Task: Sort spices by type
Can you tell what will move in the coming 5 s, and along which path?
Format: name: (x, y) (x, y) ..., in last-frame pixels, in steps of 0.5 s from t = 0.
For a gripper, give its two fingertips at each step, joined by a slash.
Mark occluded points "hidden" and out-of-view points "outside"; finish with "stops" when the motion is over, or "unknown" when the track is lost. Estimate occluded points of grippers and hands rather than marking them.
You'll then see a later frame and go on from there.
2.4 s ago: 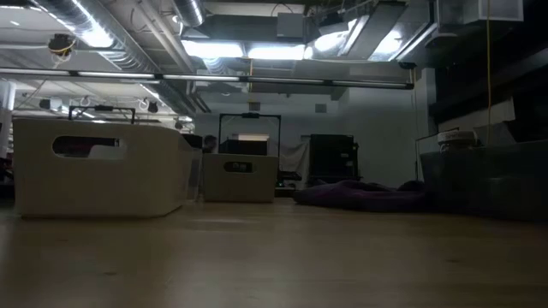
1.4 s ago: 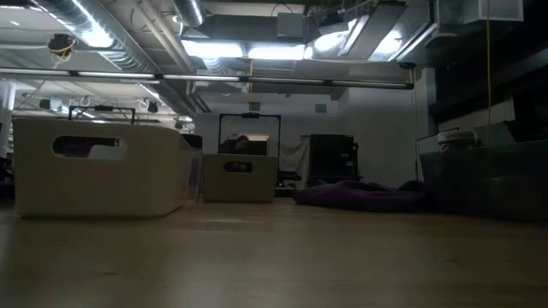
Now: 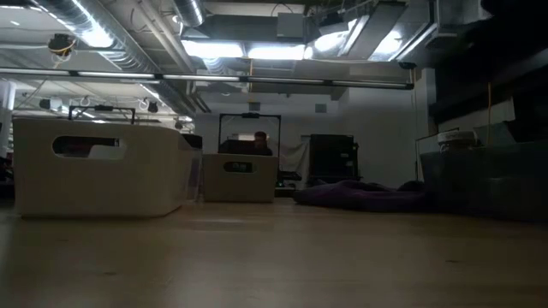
robot's right gripper: (469, 34)/(448, 61) (478, 68)/(451, 94) (482, 70)/(452, 96) (481, 66)/(451, 93) stops

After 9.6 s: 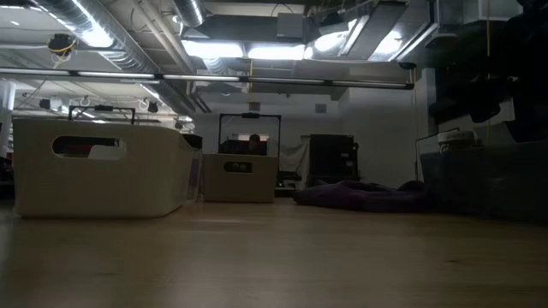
spice jar with yellow lid: hidden hidden hidden hidden hidden hidden hidden hidden hidden (43, 33) (107, 54)
robot's left gripper: outside outside outside outside outside outside outside outside outside outside (96, 41)/(124, 20)

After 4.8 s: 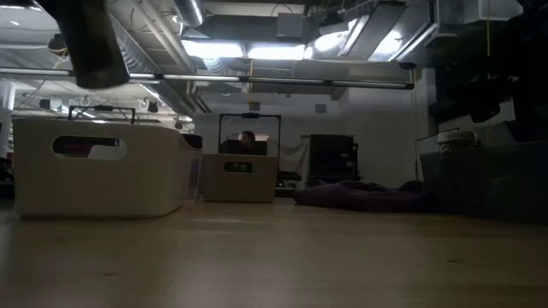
spice jar with yellow lid: (90, 38) (134, 80) (150, 127) (161, 135) (165, 140) (167, 145) (169, 152) (170, 157) stops
robot's left gripper: (67, 16)/outside (119, 69)/(146, 55) (135, 115)/(159, 109) (153, 125)/(176, 120) (155, 125)/(179, 119) (153, 125)/(178, 119) (152, 122)/(176, 112) (167, 86)/(184, 71) (172, 43)/(169, 31) (167, 10)/outside (140, 27)/outside

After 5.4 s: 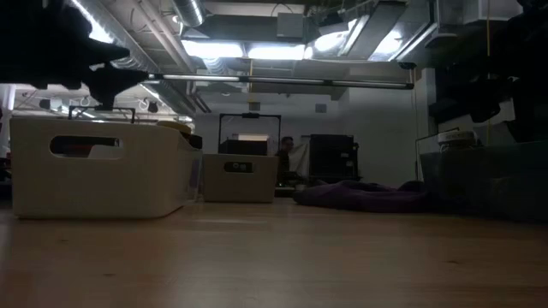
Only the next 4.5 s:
robot's left gripper: (147, 74)/(130, 54) (151, 84)/(138, 71) stops
robot's right gripper: (481, 65)/(451, 92) (481, 65)/(451, 92) (458, 54)/(439, 76) (459, 28)/(439, 47) (447, 61)/(432, 73) (433, 92)/(424, 95) stops

